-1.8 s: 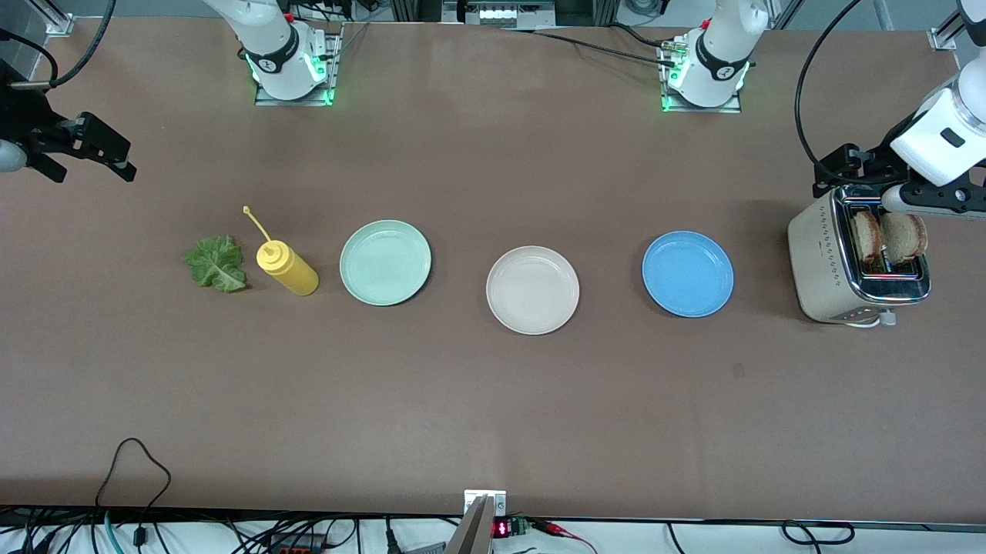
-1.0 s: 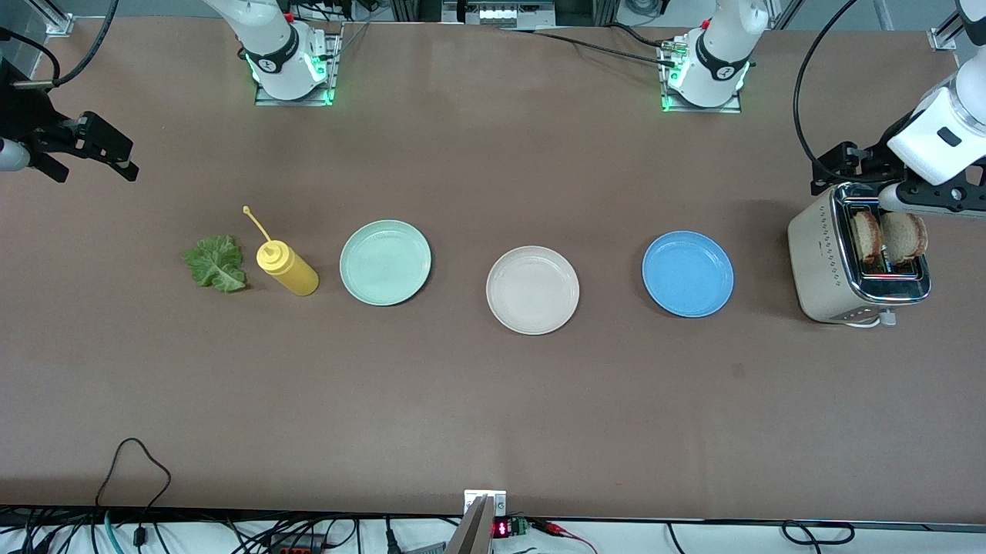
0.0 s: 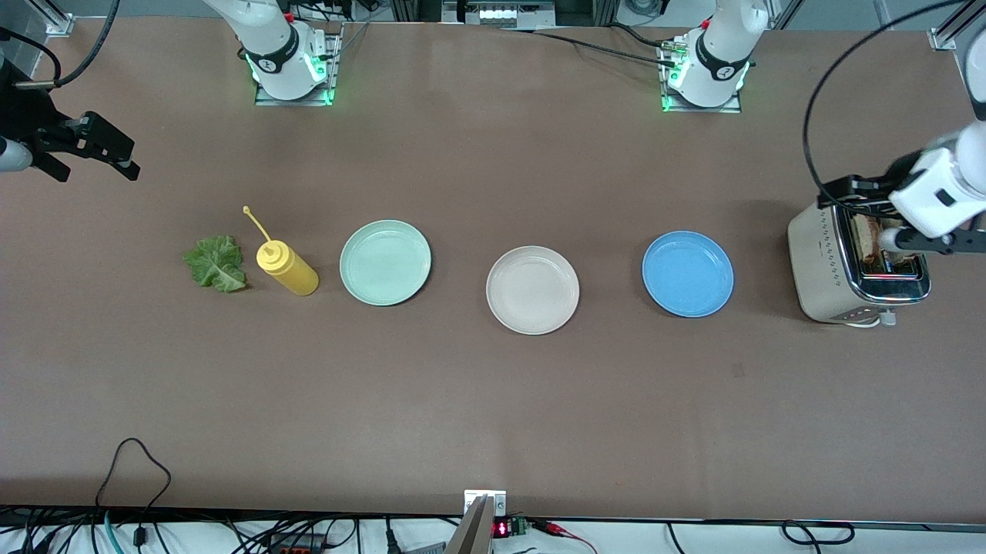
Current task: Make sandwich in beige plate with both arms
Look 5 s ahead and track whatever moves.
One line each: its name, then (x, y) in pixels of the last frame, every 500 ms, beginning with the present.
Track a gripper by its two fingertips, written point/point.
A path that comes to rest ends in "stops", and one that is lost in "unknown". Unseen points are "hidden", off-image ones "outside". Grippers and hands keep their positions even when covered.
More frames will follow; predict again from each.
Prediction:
bread slice: (863, 239) (863, 239) (863, 239) (863, 239) (863, 237) (868, 228) (835, 227) (721, 246) (607, 265) (551, 279) (535, 283)
robot's left gripper: (823, 203)/(879, 205) (866, 221)/(924, 224) (865, 234)/(918, 237) (848, 234)/(886, 236) (863, 235)/(867, 235) (887, 215)/(891, 215) (865, 207)/(869, 208) (734, 230)/(737, 231) (614, 262)/(615, 263) (554, 279)/(555, 280) (555, 279)/(556, 280)
robot's right gripper: (69, 176)/(133, 175) (69, 176)/(134, 175) (69, 176)/(134, 175) (70, 176)/(134, 175) (69, 176)/(134, 175) (69, 175)/(133, 174) (68, 173)/(133, 172) (68, 173)/(133, 172) (68, 172)/(133, 171) (78, 178)/(140, 177) (119, 214)/(174, 205)

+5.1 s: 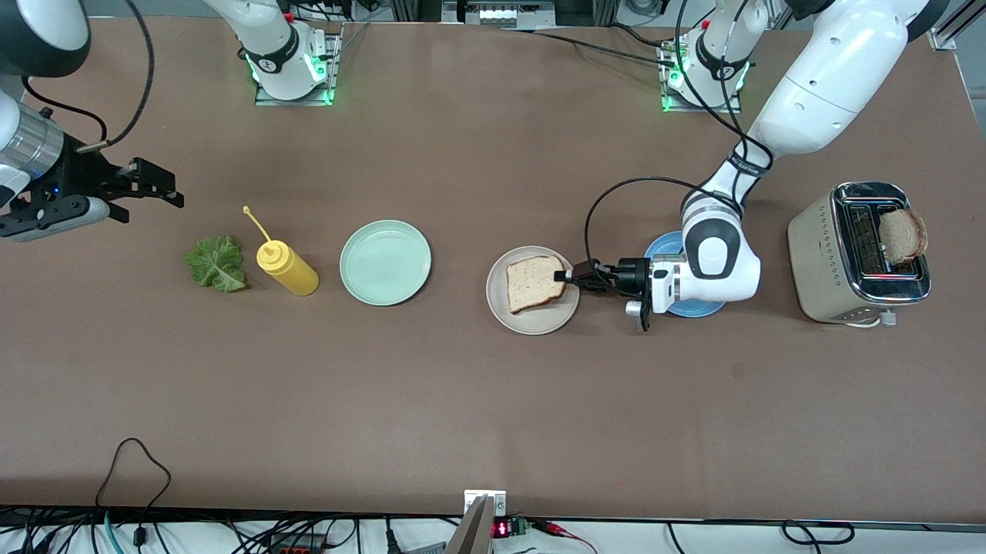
yellow mustard bottle: (287, 268) (287, 268) (287, 268) (287, 268) (287, 268) (287, 268) (287, 268) (290, 270) (289, 274) (285, 294) (315, 321)
robot's left gripper: (554, 278)/(555, 279) (550, 278)/(551, 280) (547, 277)/(550, 282) (556, 278)/(564, 295) (579, 272)/(598, 291) (615, 266)/(648, 285) (671, 247)/(714, 265) (737, 221)/(794, 237) (792, 199)/(860, 208) (790, 184)/(855, 191) (792, 169)/(857, 176)
robot's right gripper: (128, 218)/(179, 203) (138, 237)/(170, 205) (167, 261)/(182, 218) (215, 280)/(226, 237) (249, 285)/(260, 244) (266, 289)/(279, 249) (283, 291)/(294, 251) (295, 293)/(306, 253) (303, 286)/(310, 262) (297, 307)/(303, 286) (327, 344)/(334, 322)

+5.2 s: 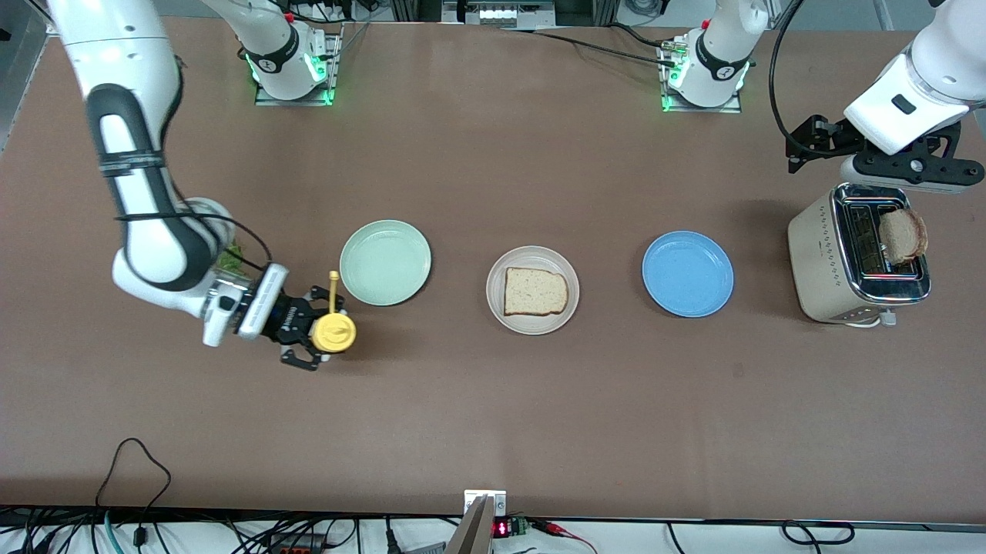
yellow mustard bottle: (331, 331) (389, 329) (434, 310) (452, 304) (456, 310) (461, 316) (470, 321) (482, 324) (488, 328) (475, 339) (442, 345)
robot's right gripper: (348, 354)/(356, 332) (409, 354)/(417, 334) (454, 330)/(461, 314) (477, 323)/(481, 310) (485, 326)/(483, 316) (491, 328)/(485, 321) (486, 334)/(477, 328) (499, 333)/(487, 328) (517, 336)/(504, 333) (503, 349)/(493, 343) (481, 365)/(476, 354)

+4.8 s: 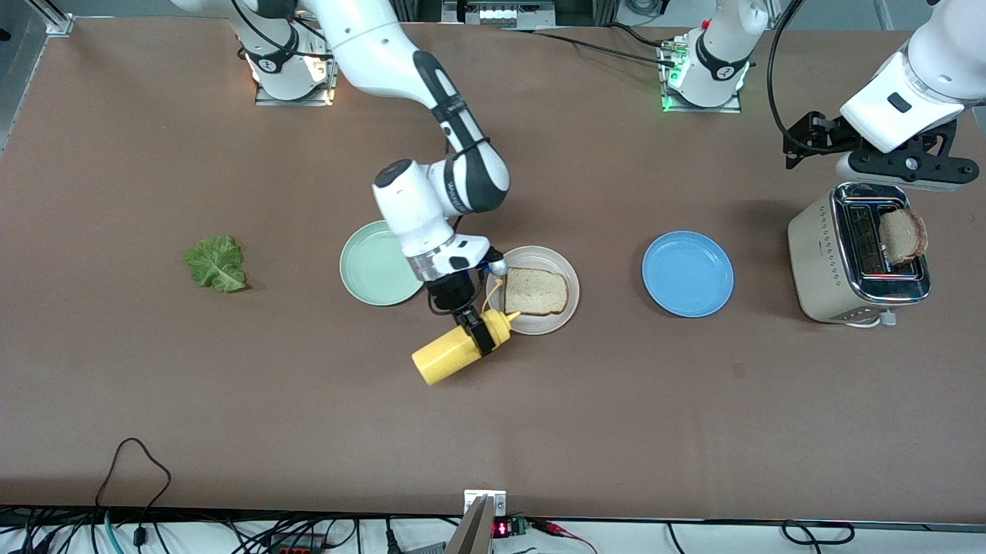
yellow mustard bottle: (462, 348) (420, 342) (378, 336) (341, 322) (307, 301) (288, 283) (287, 270) (286, 264) stops
robot's right gripper: (489, 361)/(481, 352) (471, 365)/(469, 351) (406, 363)/(408, 343) (358, 341)/(360, 319) (322, 314)/(324, 294) (304, 284)/(306, 266) (303, 273)/(305, 256) (300, 271)/(302, 253) (294, 281)/(299, 243) (276, 280)/(282, 239) (224, 280)/(230, 239)

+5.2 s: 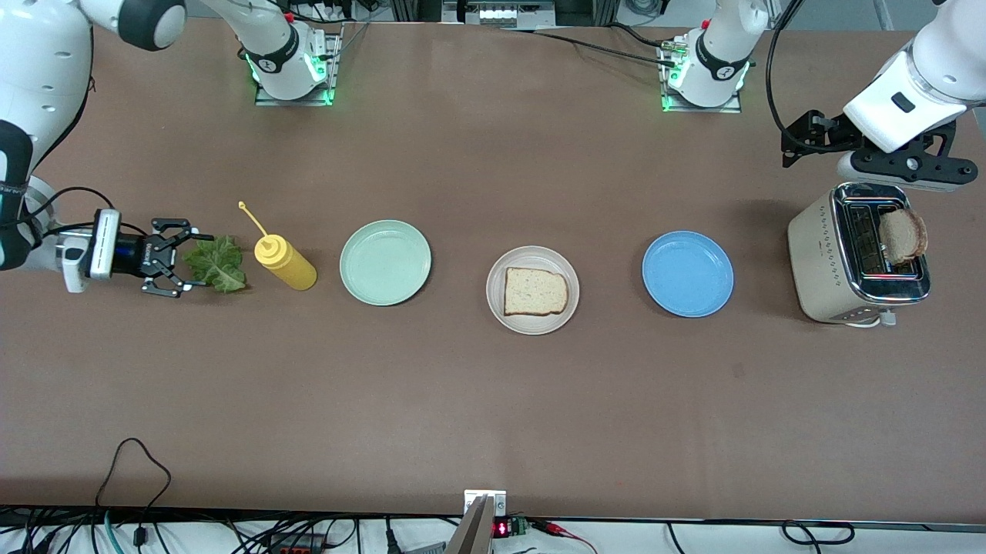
green lettuce leaf: (217, 263) (217, 263) (217, 263) (217, 263) (217, 263) (217, 263) (217, 263) (216, 263) (213, 263) (210, 264) (195, 277)
robot's right gripper: (209, 282)/(214, 240) (186, 292)/(193, 245) (169, 293)/(181, 247) (148, 288)/(170, 245) (151, 280)/(184, 243) (173, 280)/(206, 249) (194, 286)/(225, 257) (209, 294)/(238, 266) (221, 289)/(236, 274) (226, 284)/(228, 282) (204, 294)/(206, 291)

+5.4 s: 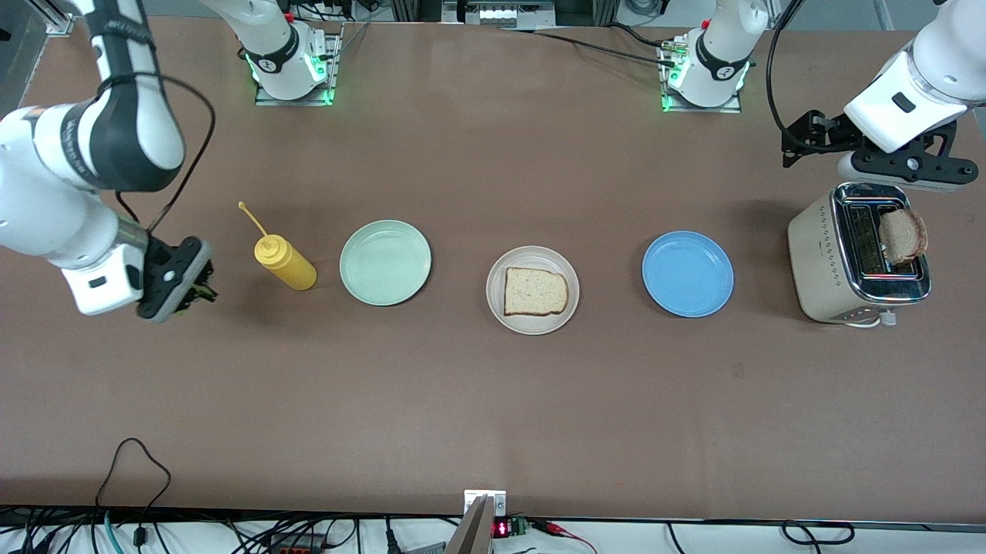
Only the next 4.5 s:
green lettuce leaf: (182, 288) (282, 288) (381, 289) (453, 294) (504, 297) (518, 299) (522, 299) (528, 301) (535, 306) (538, 306)
robot's right gripper: (207, 298)/(209, 295) (310, 287)/(312, 284) (419, 286)/(420, 283) (494, 304)/(495, 301) (539, 301)/(540, 298) (544, 305)/(546, 302) (552, 305)/(554, 302) (558, 312)/(563, 303) (556, 314)/(581, 283) (529, 326)/(562, 293)

